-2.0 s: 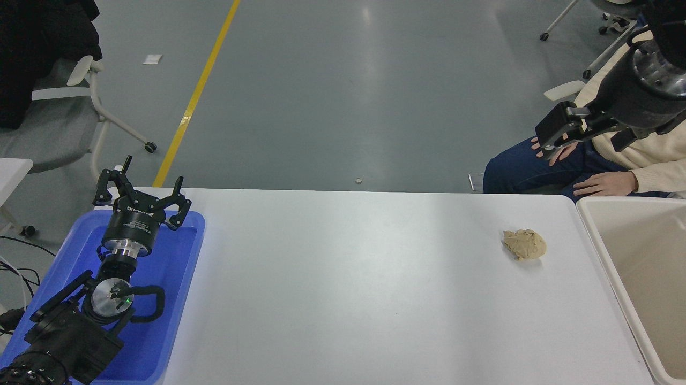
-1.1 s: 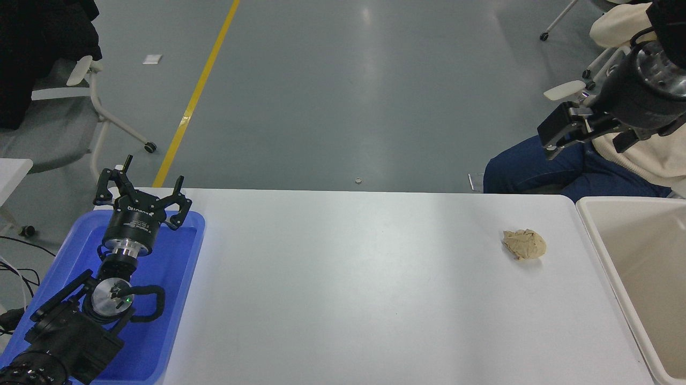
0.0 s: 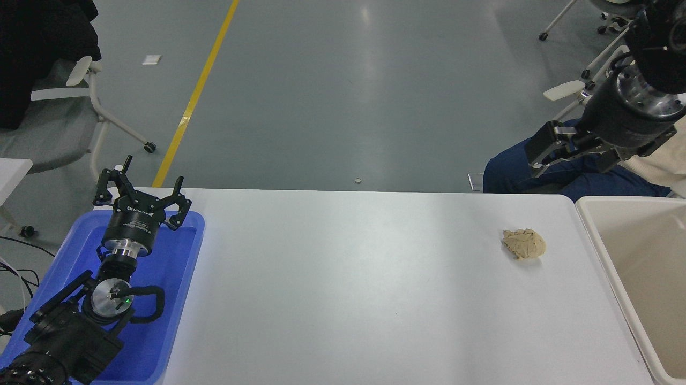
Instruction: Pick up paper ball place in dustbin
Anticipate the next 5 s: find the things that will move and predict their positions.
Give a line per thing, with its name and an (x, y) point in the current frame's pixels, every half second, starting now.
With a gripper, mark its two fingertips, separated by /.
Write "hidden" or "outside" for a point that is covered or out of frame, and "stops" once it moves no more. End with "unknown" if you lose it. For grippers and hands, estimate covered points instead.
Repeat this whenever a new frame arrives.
crumpled brown paper ball: (524, 245) (524, 245) (524, 245) (524, 245) (524, 245) (524, 244) (521, 241) (519, 242) (520, 245) (527, 248) (549, 250)
robot's right gripper: (532, 175)/(592, 172) (519, 208)/(574, 208) (506, 221)/(552, 224) (504, 237)/(546, 243) (513, 236)/(554, 243) (503, 238)/(542, 244) (511, 240)/(537, 245) (523, 248)/(523, 248) (516, 249)/(516, 249) (531, 252)/(531, 252) (555, 249)/(555, 249)

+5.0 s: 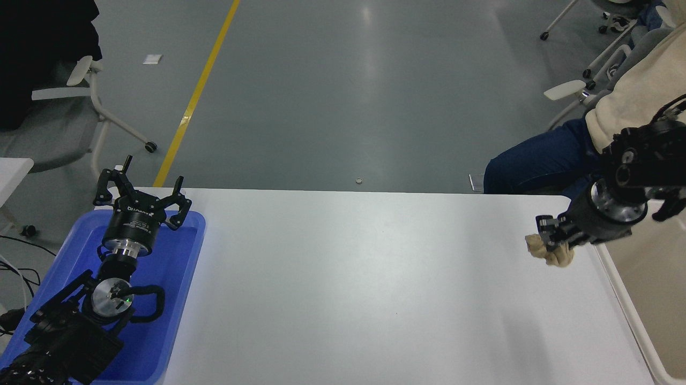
crumpled brown paper ball: (550, 250) (569, 193) (631, 184) hidden hidden hidden hidden hidden hidden hidden hidden
robot's right gripper: (556, 249)/(556, 249) (580, 189)/(580, 189) (619, 174)/(619, 174) outside outside outside outside outside outside outside outside

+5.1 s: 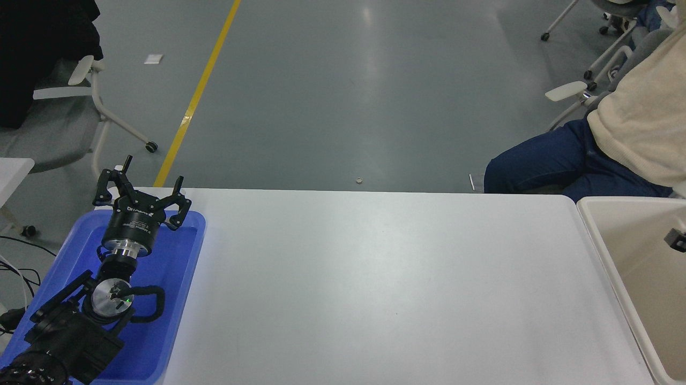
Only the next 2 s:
robot's right gripper: outside (681, 221)/outside (618, 170)/(617, 212) (564, 145)/(537, 180) (539, 152)/(503, 180)

